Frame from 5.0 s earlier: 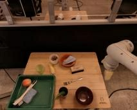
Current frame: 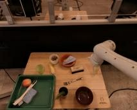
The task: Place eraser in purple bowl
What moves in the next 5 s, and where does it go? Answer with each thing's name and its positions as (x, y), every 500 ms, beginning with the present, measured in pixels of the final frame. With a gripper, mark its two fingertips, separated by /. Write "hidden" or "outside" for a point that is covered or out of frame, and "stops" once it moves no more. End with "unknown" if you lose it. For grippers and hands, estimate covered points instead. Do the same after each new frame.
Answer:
robot's right gripper: (93, 73)/(86, 60) (92, 72)/(85, 59) (91, 72)/(83, 59) (89, 71)/(82, 59) (87, 70)/(80, 59) (85, 70)/(78, 59) (84, 71)/(77, 60) (82, 73)/(76, 62) (80, 75)/(76, 64) (80, 75)/(76, 65) (79, 72)/(77, 68)

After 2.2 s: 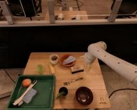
wooden eraser with black felt: (77, 70) (77, 70) (77, 70) (77, 70) (77, 70) (77, 70) (78, 70) (79, 71) (80, 71) (81, 71) (82, 72)
robot's right gripper: (86, 70)/(79, 59) (85, 70)/(78, 59) (83, 72)/(78, 60) (81, 74)/(76, 63) (80, 75)/(76, 64) (80, 74)/(77, 66) (79, 71)/(78, 69) (80, 69)/(80, 68) (82, 68)/(82, 67) (83, 67)/(83, 66) (85, 65)/(85, 64)

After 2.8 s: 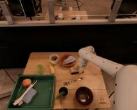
wooden eraser with black felt: (77, 70) (78, 71) (80, 71) (81, 71) (82, 72) (83, 72) (84, 72) (85, 73) (87, 73) (88, 73) (89, 74)
robot's right gripper: (79, 72)/(77, 68) (80, 70)/(80, 69) (81, 69)/(81, 68) (83, 68)/(83, 66) (84, 65)/(84, 64) (85, 66)/(85, 65) (87, 66)/(86, 65) (88, 68)/(88, 67) (89, 70)/(89, 69) (93, 70)/(92, 69) (92, 73)/(92, 72)

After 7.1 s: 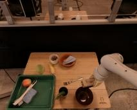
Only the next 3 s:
wooden eraser with black felt: (88, 83) (88, 83) (86, 89) (83, 95) (81, 98) stops
robot's right gripper: (92, 83)/(91, 81) (91, 82)/(90, 81) (89, 86)/(88, 84) (86, 92)/(85, 91) (84, 95)/(81, 92) (88, 99)/(77, 89) (90, 100)/(76, 87)

